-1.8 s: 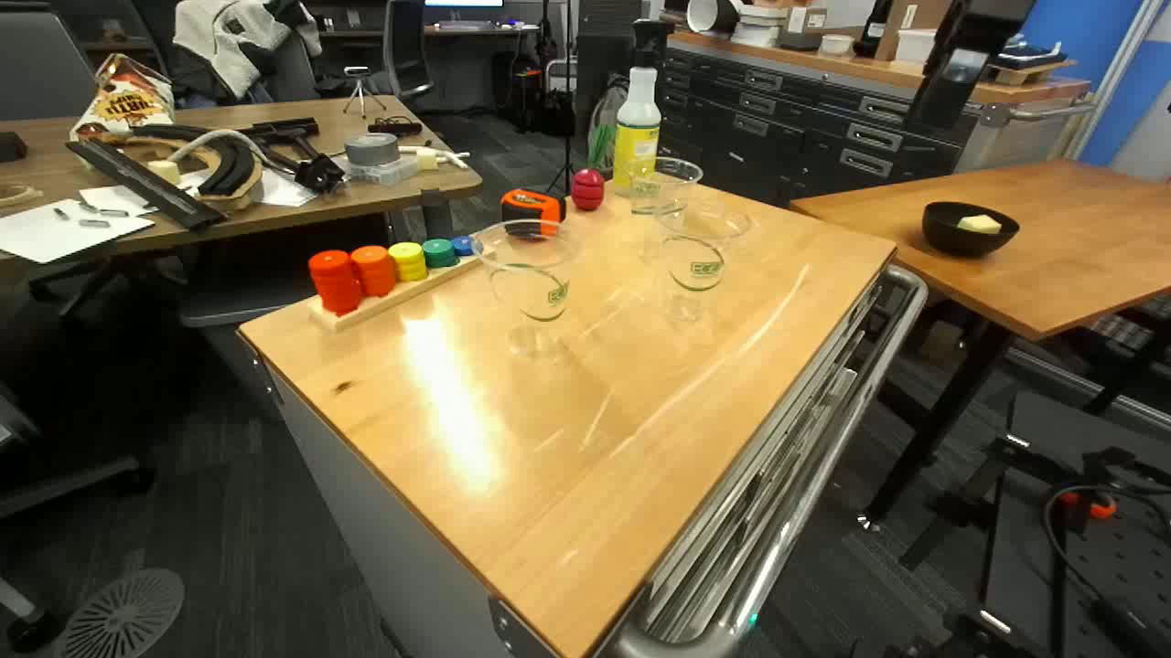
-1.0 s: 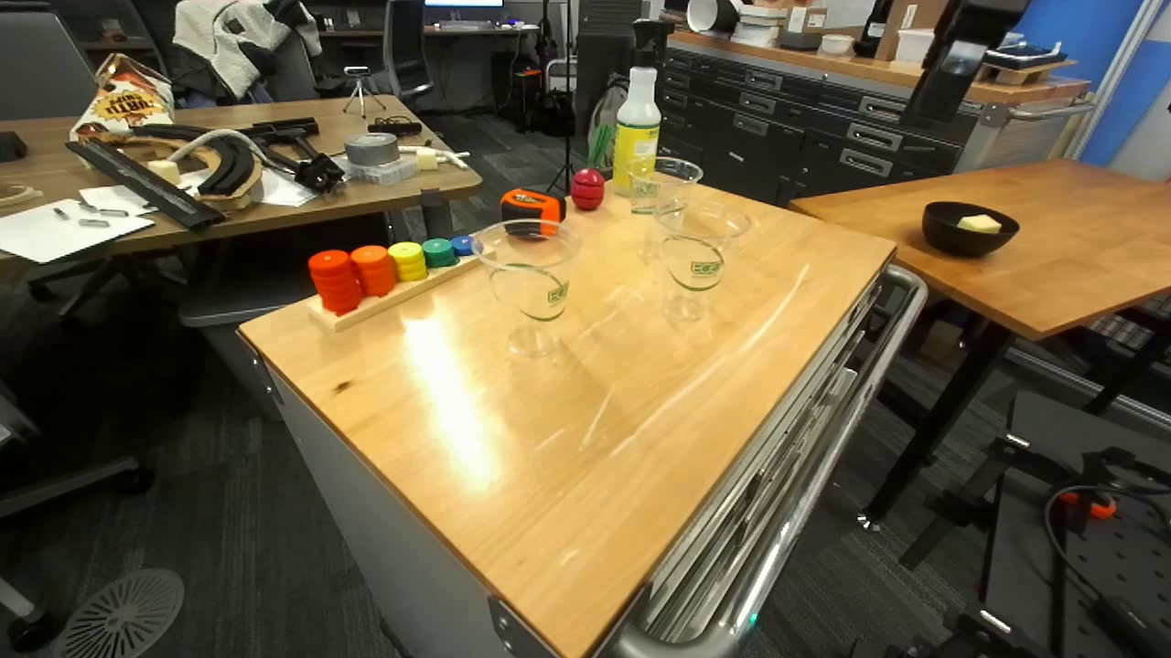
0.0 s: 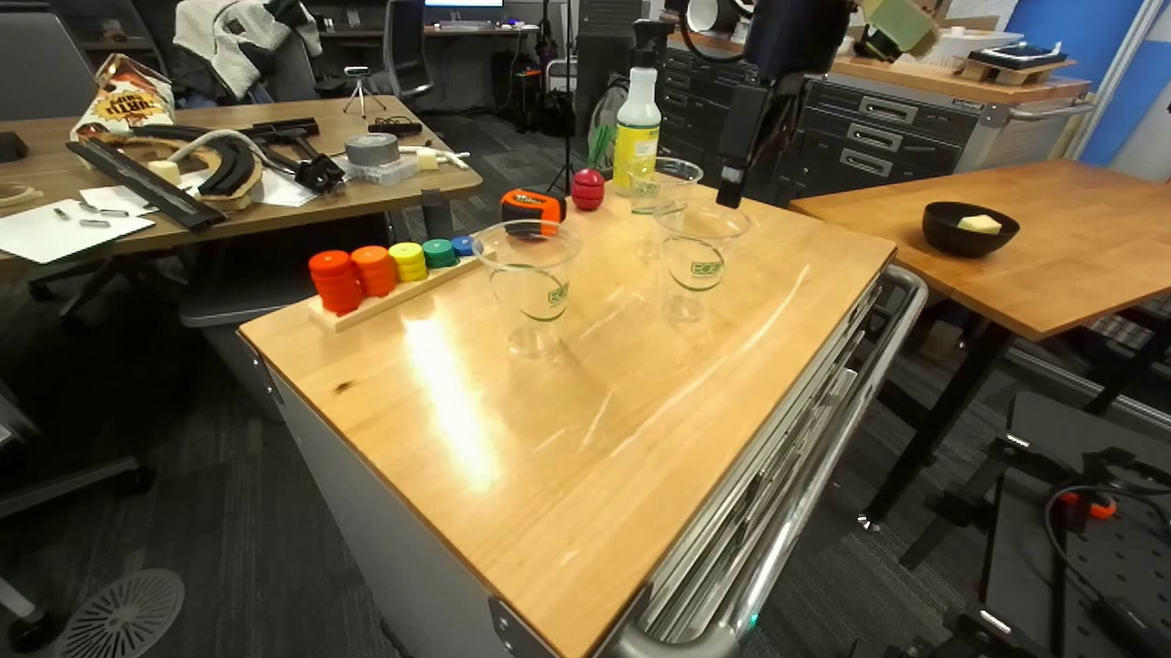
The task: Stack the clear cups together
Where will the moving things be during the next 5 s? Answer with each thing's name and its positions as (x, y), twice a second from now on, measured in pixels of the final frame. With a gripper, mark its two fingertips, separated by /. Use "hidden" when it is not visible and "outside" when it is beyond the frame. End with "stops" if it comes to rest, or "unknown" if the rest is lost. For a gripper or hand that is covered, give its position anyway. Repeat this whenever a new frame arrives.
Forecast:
clear plastic cup: (695, 258) (695, 258) (706, 251) (722, 230) (693, 180) (648, 130) (617, 96) (627, 82) (651, 86) (673, 114) (677, 154)
gripper: (757, 188)/(729, 208) (738, 206)/(719, 221) (733, 225)/(729, 228) (743, 206)/(740, 208) (735, 138)/(732, 139) (680, 107)/(676, 105) (647, 65)/(642, 61) (666, 54)/(662, 52) (689, 38)/(684, 37) (705, 91)/(700, 90) (714, 131)/(711, 130)

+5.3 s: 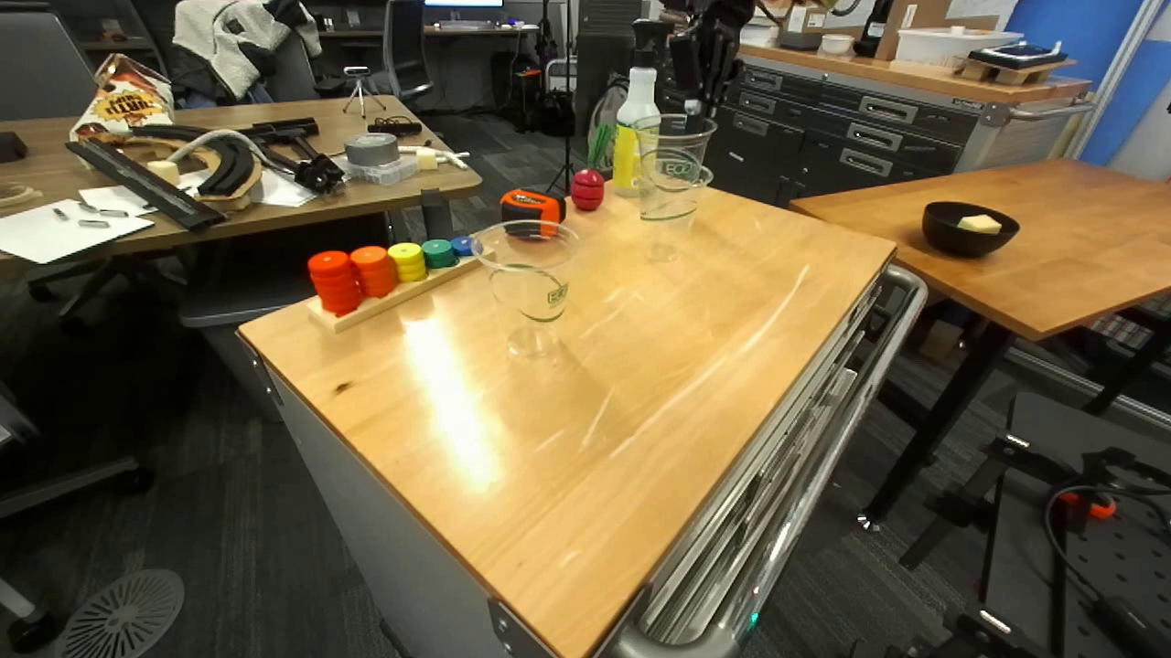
clear plastic cup: (671, 166) (656, 197) stops
gripper: (698, 142)/(695, 141) (684, 157)/(677, 155) (690, 132)/(669, 122) (695, 62)/(662, 51) outside (682, 37)/(638, 43) (648, 128)/(613, 156) (616, 182)/(581, 217) (604, 207)/(565, 241) (593, 261)/(560, 291) (571, 272)/(562, 279)

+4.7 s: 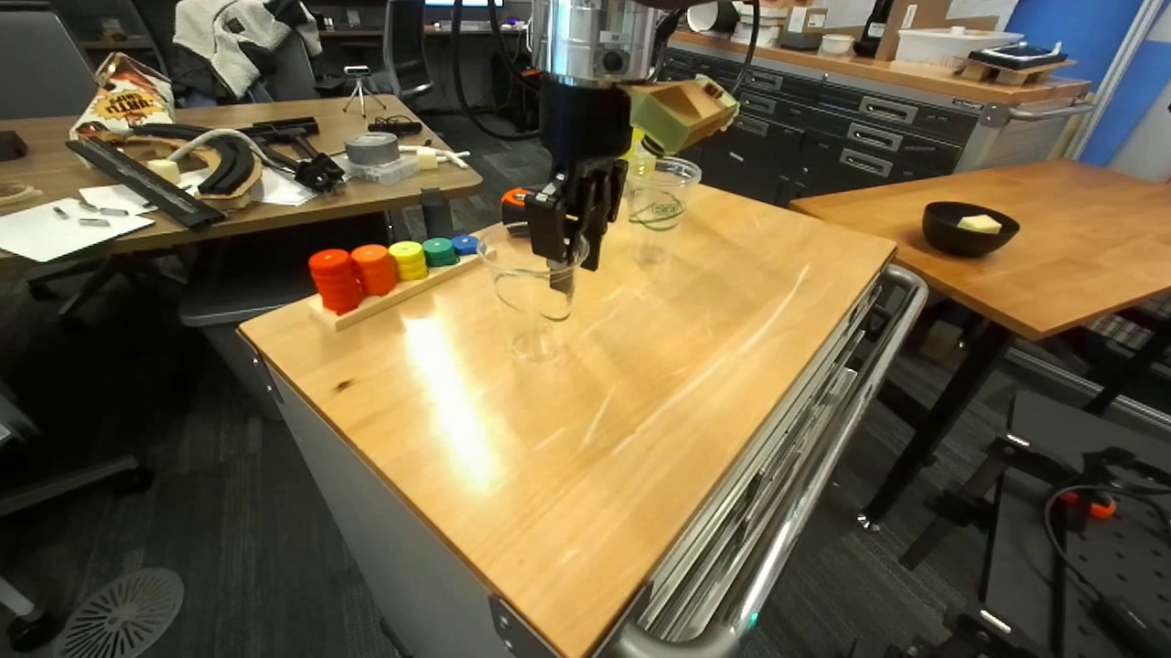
clear plastic cup: (657, 205) (657, 205) (657, 205) (657, 205) (657, 205) (657, 205) (657, 205) (667, 204) (679, 203) stops
clear plastic cup: (657, 208) (657, 208) (657, 208) (657, 208) (657, 208) (657, 208) (657, 208) (666, 208) (677, 209) stops
clear plastic cup: (534, 287) (541, 263) (546, 218) (551, 46) (622, 8) (681, 39) (694, 78) (692, 113) (688, 145) (687, 167) (687, 189)
gripper: (586, 269)/(561, 292) (565, 267)/(564, 268) (572, 220)/(568, 222) (577, 20)/(572, 19) outside (714, 6)/(710, 6) (723, 72)/(720, 72) (709, 112)/(707, 111) (709, 143)/(706, 143) (702, 156)/(699, 156) (705, 161)/(703, 162)

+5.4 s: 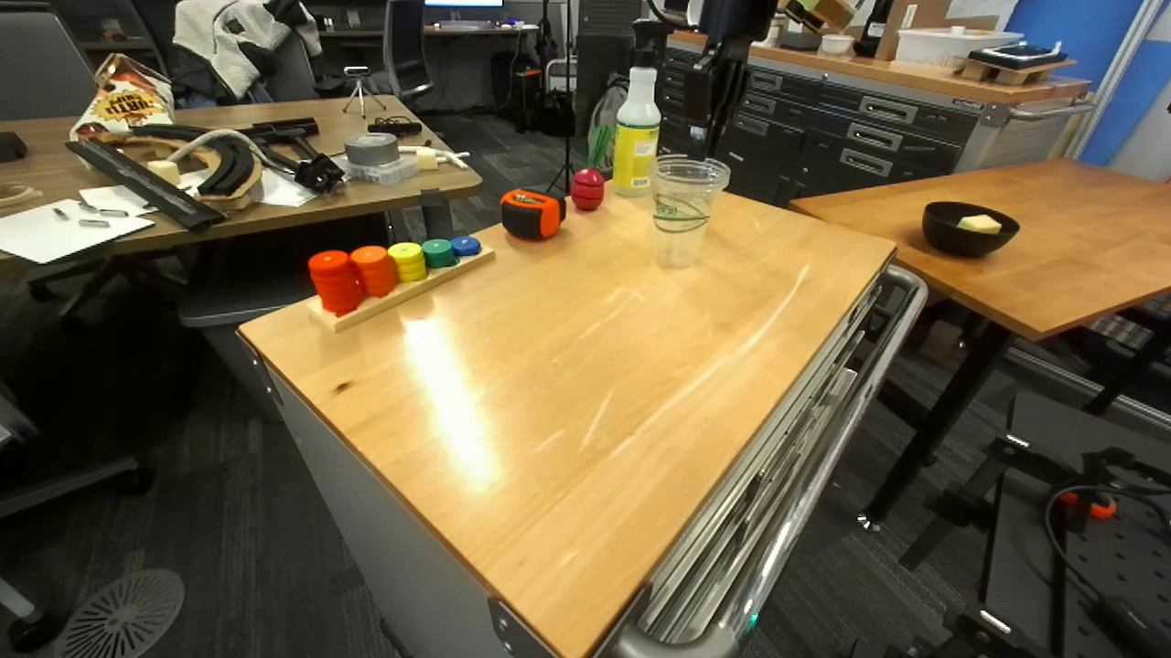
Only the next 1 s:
gripper: (706, 159)/(697, 162) (711, 144)/(685, 150) (718, 45)/(684, 42)

